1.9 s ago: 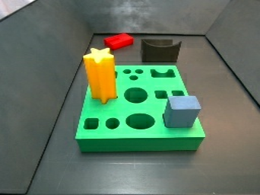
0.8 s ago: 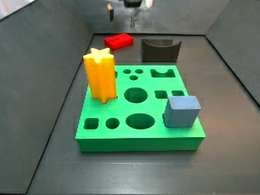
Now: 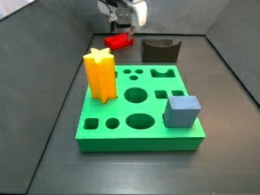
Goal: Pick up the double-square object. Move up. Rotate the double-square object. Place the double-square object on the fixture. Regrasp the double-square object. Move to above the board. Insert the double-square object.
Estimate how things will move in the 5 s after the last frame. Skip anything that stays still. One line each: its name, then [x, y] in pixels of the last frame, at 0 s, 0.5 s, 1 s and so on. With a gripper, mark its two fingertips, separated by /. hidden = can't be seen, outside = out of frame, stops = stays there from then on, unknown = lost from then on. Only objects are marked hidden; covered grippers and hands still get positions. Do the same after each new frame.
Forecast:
red double-square block: [119, 42] [119, 42] [119, 42] [120, 42] [120, 36] [117, 30] [106, 23] [103, 21] [103, 20] [105, 19] [107, 18]
gripper: [129, 40]/[114, 33] [135, 46]/[121, 38] [132, 43]/[125, 40] [133, 42]/[126, 39] [133, 38]/[127, 35] [132, 30]/[125, 27] [121, 22]/[114, 19] [119, 24]/[115, 20] [118, 24]/[117, 20] [116, 24]/[119, 20] [114, 24]/[120, 20]

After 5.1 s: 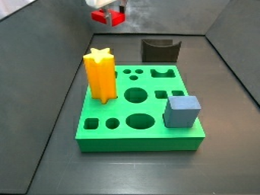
red double-square block: [108, 18] [112, 16] [115, 17] [115, 23] [116, 29] [116, 36] [117, 43] stops
gripper: [114, 24]/[121, 20] [113, 23]/[122, 21] [112, 23]/[122, 21] [112, 22]/[122, 22] [112, 34]/[122, 34] [112, 45]/[122, 45] [107, 48]/[128, 47] [107, 35]/[129, 34] [105, 22]/[128, 20] [105, 26]/[127, 22] [108, 28]/[124, 21]

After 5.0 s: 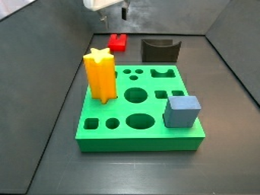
gripper: [108, 28]/[124, 21] [111, 29]/[121, 20] [115, 30]/[117, 19] [120, 29]/[113, 20] [124, 28]/[110, 21] [126, 27]/[107, 22] [128, 25]/[105, 23] [128, 25]/[105, 25] [127, 37]/[105, 37] [127, 48]/[106, 47] [122, 49]/[113, 48]

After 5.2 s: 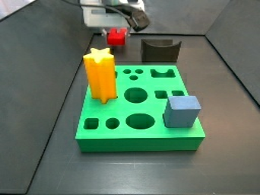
red double-square block: [117, 37] [117, 26] [116, 12] [115, 0] [122, 1] [134, 3] [145, 4] [154, 2] [159, 7] [159, 19] [160, 30]
gripper: [122, 45]/[113, 45] [123, 33]/[113, 33] [123, 18]/[112, 18] [122, 1]/[110, 1] [129, 4]/[117, 5] [141, 9]/[129, 10] [152, 10]/[140, 11] [162, 5]/[150, 7] [171, 5]/[158, 6] [172, 5]/[160, 6] [169, 25]/[157, 25]

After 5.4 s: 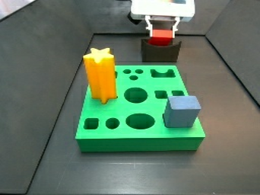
gripper: [168, 39]/[157, 39] [169, 40]/[158, 39] [178, 35]/[153, 35] [183, 14]/[155, 14] [188, 1]/outside [187, 2]/outside [185, 2]/outside [184, 0]/outside outside outside [178, 8]/[150, 7]

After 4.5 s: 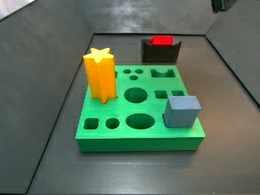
red double-square block: [161, 44] [161, 44] [161, 44] [159, 44] [161, 39] [174, 16] [182, 0] hidden hidden hidden hidden
gripper: outside [178, 8]/[150, 7] [173, 28]/[148, 27] [171, 42]/[148, 42] [169, 40]/[158, 40] [180, 18]/[169, 15] outside outside outside outside outside

